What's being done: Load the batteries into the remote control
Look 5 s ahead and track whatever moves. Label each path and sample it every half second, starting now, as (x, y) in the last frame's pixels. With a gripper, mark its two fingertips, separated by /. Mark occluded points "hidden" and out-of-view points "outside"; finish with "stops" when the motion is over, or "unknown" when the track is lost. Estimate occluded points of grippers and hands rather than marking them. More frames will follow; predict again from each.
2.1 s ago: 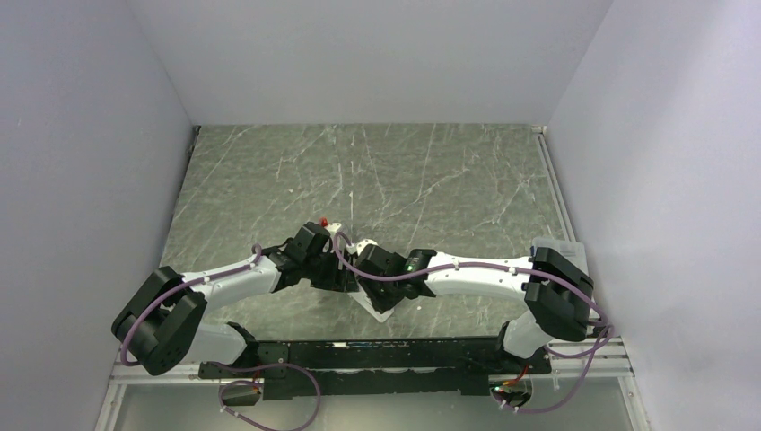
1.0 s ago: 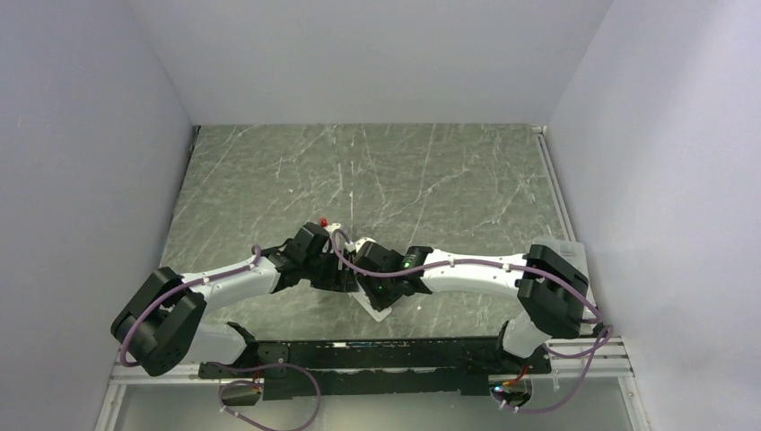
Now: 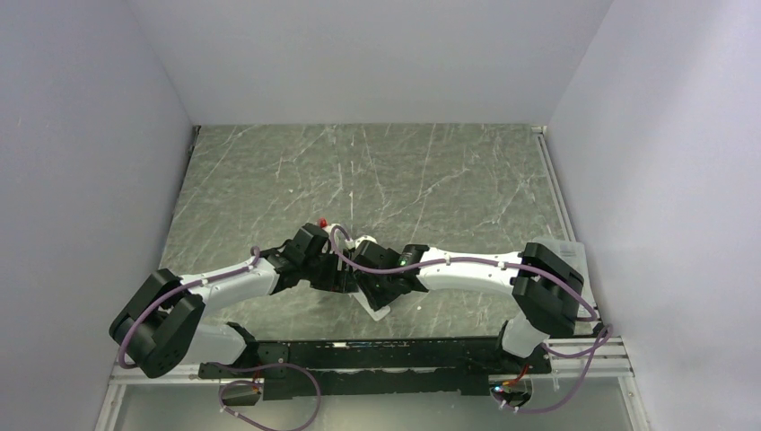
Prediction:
robot's left gripper: (338, 286)/(357, 289) (338, 286)/(357, 289) (338, 286)/(357, 289) (338, 286)/(357, 289) (338, 286)/(357, 289) (338, 286)/(357, 289) (338, 286)/(357, 289) (338, 286)/(357, 289) (327, 285)/(351, 288) (316, 270)/(347, 271) (297, 253)/(332, 252)
robot's right gripper: (372, 305)/(381, 298) (371, 302)/(382, 295) (376, 296)/(377, 295) (379, 299)/(379, 299) (378, 302)/(378, 302) (376, 303)/(376, 303) (372, 303)/(372, 303) (375, 300)/(376, 299) (374, 281)/(385, 275) (390, 270)/(417, 260) (410, 262)/(442, 253)

